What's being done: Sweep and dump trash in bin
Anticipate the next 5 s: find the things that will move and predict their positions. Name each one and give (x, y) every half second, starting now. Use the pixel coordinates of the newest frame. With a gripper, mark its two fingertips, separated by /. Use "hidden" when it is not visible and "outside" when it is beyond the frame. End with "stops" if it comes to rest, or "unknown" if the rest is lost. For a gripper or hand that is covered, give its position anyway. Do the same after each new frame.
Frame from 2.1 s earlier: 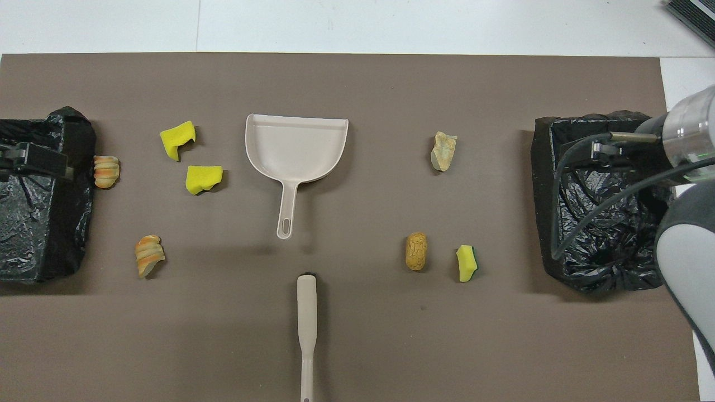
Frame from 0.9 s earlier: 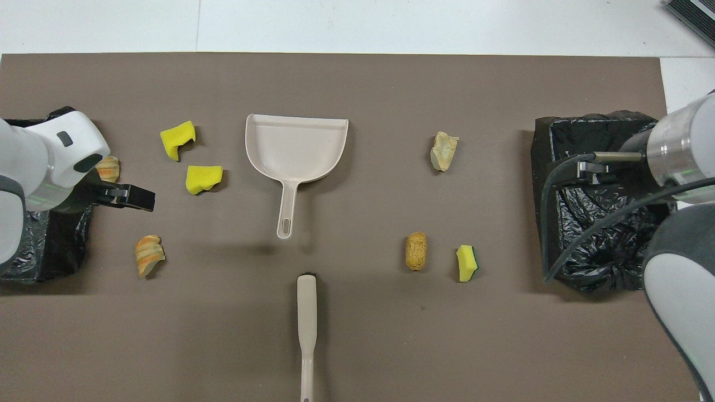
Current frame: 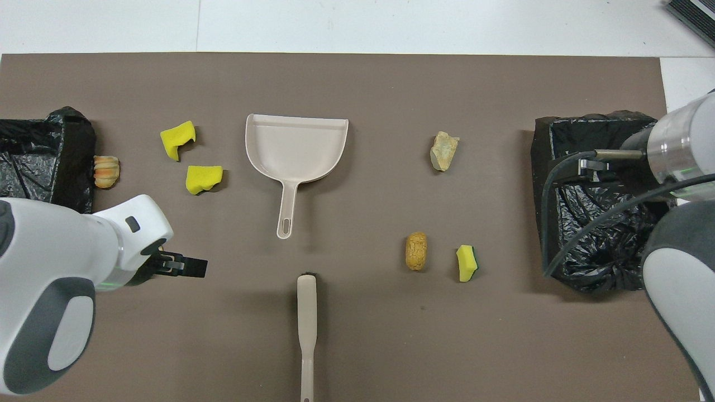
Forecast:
beige dustpan: (296, 161) (296, 161) (296, 161) (296, 161) (296, 161) (296, 161) (296, 161) (296, 161) (294, 160) (303, 137) (299, 127)
beige hand brush: (307, 338) (307, 338) (307, 338) (307, 338) (307, 338) (308, 338) (312, 338) (310, 338) (306, 338) (295, 350) (270, 357)
robot's left gripper: (197, 265)/(149, 258) (241, 302)/(195, 293) (308, 341)/(264, 333) (332, 370)/(289, 364) (330, 375)/(294, 371) (325, 375)/(297, 372) (316, 373)/(304, 372) (309, 377)/(297, 376) (305, 377)/(293, 376) (294, 376)/(282, 376) (244, 360)/(230, 362)
robot's right gripper: (618, 185)/(555, 180) (583, 179)/(522, 177) (493, 156)/(439, 155) (389, 172)/(341, 170) (324, 193)/(280, 189) (304, 205)/(262, 204) (303, 206)/(265, 205) (303, 211)/(269, 210) (296, 212)/(279, 211) (305, 186)/(290, 185) (330, 180)/(314, 184)

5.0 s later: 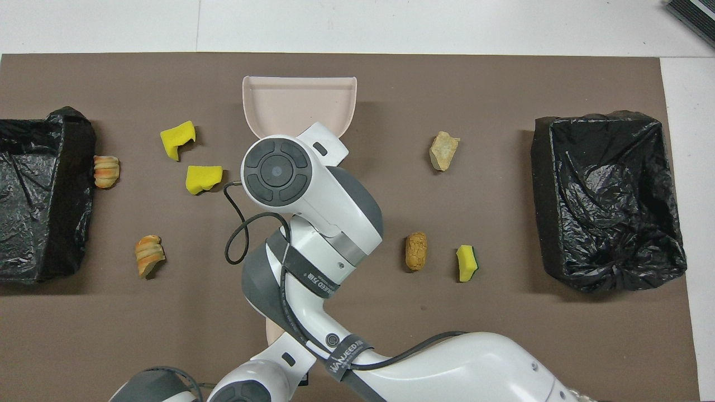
beige dustpan: (299, 126) (293, 134) (301, 157) (311, 180) (317, 183) (324, 179) (323, 178) (320, 178) (319, 182) stops
beige hand brush: (281, 363) (151, 297) (119, 254) (97, 212) (119, 195) (148, 191) (138, 188) (101, 181) (116, 171) (89, 162) (124, 171)
striped croissant piece: (106, 171) (106, 171) (106, 171) (106, 171) (105, 169) (105, 169) (105, 169) hidden (149, 170) (149, 170) (160, 172)
robot's left gripper: (249, 362)/(236, 364) (165, 319)/(151, 325) (101, 262)/(85, 265) (90, 232)/(76, 231) (127, 221)/(114, 220) (126, 209)/(112, 208) (82, 207)/(67, 204) (105, 206)/(91, 205) (129, 200)/(115, 198) (90, 195)/(77, 195) (141, 200)/(129, 197)
robot's right gripper: (327, 179)/(312, 183) (344, 185)/(332, 194) (355, 186)/(349, 200) (375, 181)/(373, 196) (386, 175)/(385, 190) (389, 174)/(388, 189) (388, 175)/(387, 189) (384, 175)/(383, 189) stops

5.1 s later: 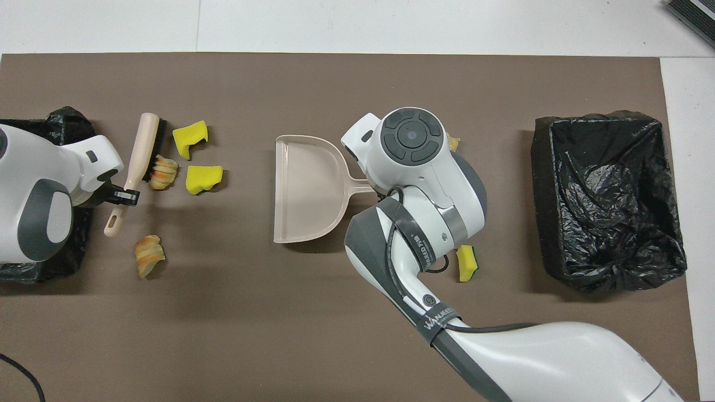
beige dustpan: (320, 188) (320, 188) (328, 189) (328, 189) (326, 189) (327, 192) (330, 199) (332, 198) (327, 194) (327, 193) (332, 198)
beige hand brush: (134, 173) (171, 180) (166, 188) (192, 197) (241, 214) (264, 226) (215, 236) (138, 264) (132, 290) (159, 267) (192, 235)
notched yellow sponge piece: (190, 138) (221, 146) (236, 151) (250, 152) (274, 155) (283, 159) (260, 176) stops
yellow sponge piece with green backing: (203, 179) (221, 189) (237, 202) (253, 211) (286, 220) (338, 189) (340, 193) (342, 193) (336, 191) (337, 193) (342, 196)
striped croissant piece: (163, 172) (194, 181) (210, 194) (230, 200) (268, 211) (320, 222) (325, 230) (328, 229) (317, 225) (315, 225) (321, 229)
striped croissant piece: (150, 256) (150, 256) (150, 256) hidden hidden hidden hidden (150, 256) (155, 249) (176, 224) (215, 196)
robot's left gripper: (150, 201)/(139, 198) (171, 216)/(161, 211) (150, 216)/(139, 212) (190, 223)/(179, 220) (244, 244)/(234, 241) (255, 257)/(243, 254) (207, 269)/(194, 272) (152, 290)/(140, 299) (156, 319)/(143, 327) (176, 285)/(164, 289) (207, 250)/(196, 253)

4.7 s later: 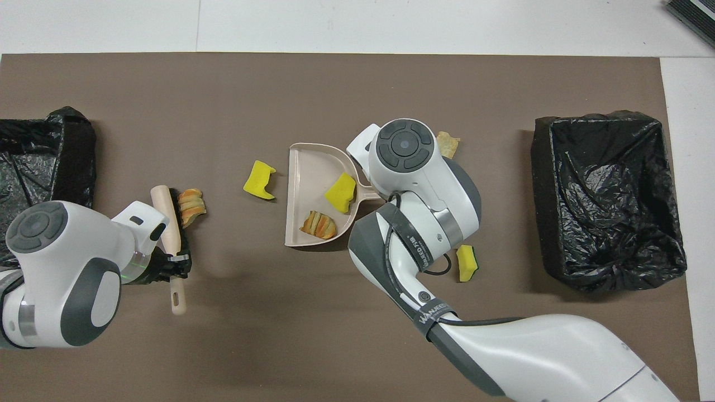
beige dustpan: (331, 194) (333, 201) (333, 201) (341, 200) (354, 188) (382, 162) (423, 141) (467, 134) (527, 133) (575, 136) (617, 150)
beige hand brush: (171, 248) (212, 223) (217, 223) (229, 220) (241, 245) (255, 301) (280, 325) (288, 333) stops
notched yellow sponge piece: (260, 180) (263, 179) (267, 178) (315, 180) (353, 169) (381, 143) (422, 121) (464, 114) (520, 114) (569, 117) (611, 130)
yellow sponge piece with green backing: (341, 193) (343, 199) (343, 199) (352, 202) (366, 194) (392, 172) (433, 153) (474, 147) (531, 148) (579, 151) (622, 163)
striped croissant piece: (318, 226) (323, 232) (323, 232) (332, 232) (344, 221) (365, 197) (402, 178) (441, 173) (495, 172) (542, 175) (586, 188)
striped croissant piece: (191, 208) (237, 185) (241, 185) (291, 191) (328, 182) (351, 155) (389, 131) (429, 124) (486, 124) (534, 127) (576, 141)
robot's left gripper: (187, 262)/(176, 265) (230, 249)/(219, 250) (290, 267)/(279, 265) (262, 246)/(250, 246) (240, 273)/(228, 275) (270, 339)/(257, 341) (297, 363)/(285, 364) (293, 323)/(253, 332) (230, 240)/(187, 247) (198, 187)/(150, 188) (145, 167)/(92, 162)
robot's right gripper: (392, 187)/(393, 201) (394, 189)/(395, 203) (399, 189)/(400, 203) (406, 185)/(407, 199) (414, 178)/(414, 192) (452, 153)/(451, 169) (510, 135)/(508, 152) (574, 134)/(572, 151) (614, 135)/(612, 152) (657, 139)/(654, 156) (707, 149)/(705, 167)

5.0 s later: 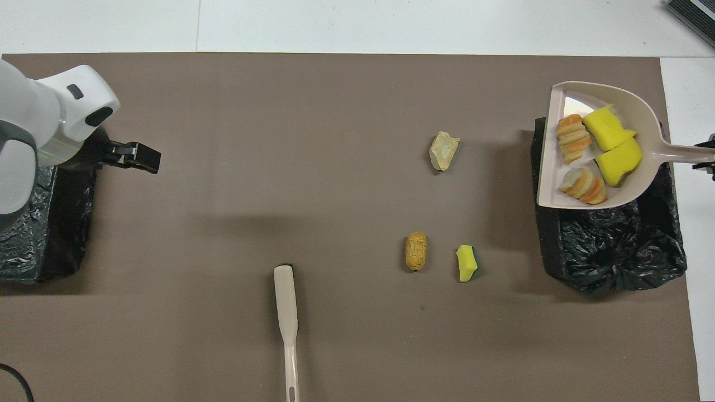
beige dustpan: (614, 147) (648, 176) (663, 197) (656, 192) (664, 187) (680, 179) (680, 173) (625, 159) (558, 142) (483, 129) (433, 123)
notched yellow sponge piece: (608, 127) (641, 155) (646, 174) (614, 170) (591, 170) (590, 174) (595, 175) hidden (595, 175) hidden hidden
yellow sponge piece with green backing: (619, 161) (656, 187) (662, 204) (615, 203) (593, 203) (600, 204) (607, 207) (610, 208) (611, 209) hidden hidden
striped croissant piece: (583, 185) (621, 213) (629, 232) (590, 239) (572, 242) (572, 242) (572, 242) (572, 242) (572, 242) hidden hidden
striped croissant piece: (573, 138) (605, 170) (609, 192) (582, 197) (570, 200) (570, 201) (570, 201) hidden (570, 201) hidden hidden
robot's left gripper: (151, 166)/(99, 162) (127, 174)/(71, 170) (122, 182)/(66, 179) (122, 182)/(66, 179) (142, 184)/(86, 179) (122, 180)/(66, 176) (114, 181)/(59, 173) (104, 176)/(51, 174) (92, 178)/(36, 176) (92, 187)/(34, 183) (82, 188)/(23, 183)
robot's right gripper: (703, 148)/(701, 165) outside outside outside outside outside outside outside/(714, 178) (657, 161)/(649, 180) (550, 171)/(537, 186) (417, 186)/(401, 194)

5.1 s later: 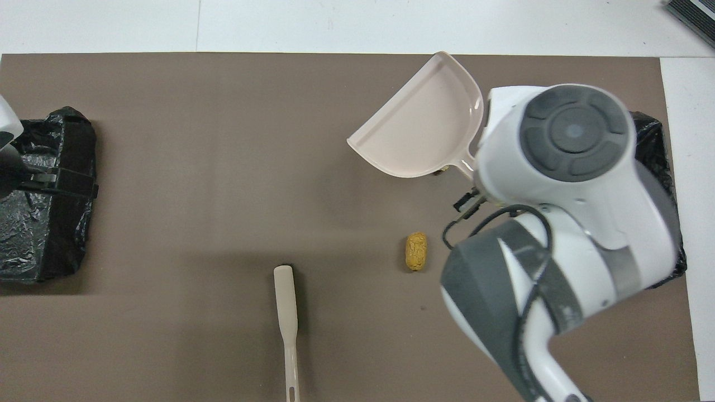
beige dustpan: (428, 123) (348, 137) (300, 155) (284, 170) stops
robot's left gripper: (78, 187)/(18, 183) (76, 187)/(16, 183) (76, 187)/(16, 183) (75, 188)/(15, 184) (72, 188)/(12, 185) (62, 190)/(0, 187) (63, 191)/(1, 188) (63, 192)/(2, 189) (65, 195)/(3, 192) (69, 196)/(8, 193) (179, 192)/(130, 182)
robot's right gripper: (395, 188)/(379, 194) (318, 211)/(303, 212) (294, 219)/(279, 219) (293, 222)/(278, 222) (306, 197)/(270, 197) (375, 157)/(322, 149) (428, 160)/(372, 153) (438, 161)/(382, 154) (438, 162)/(383, 154) (448, 159)/(393, 151) (457, 157)/(402, 150)

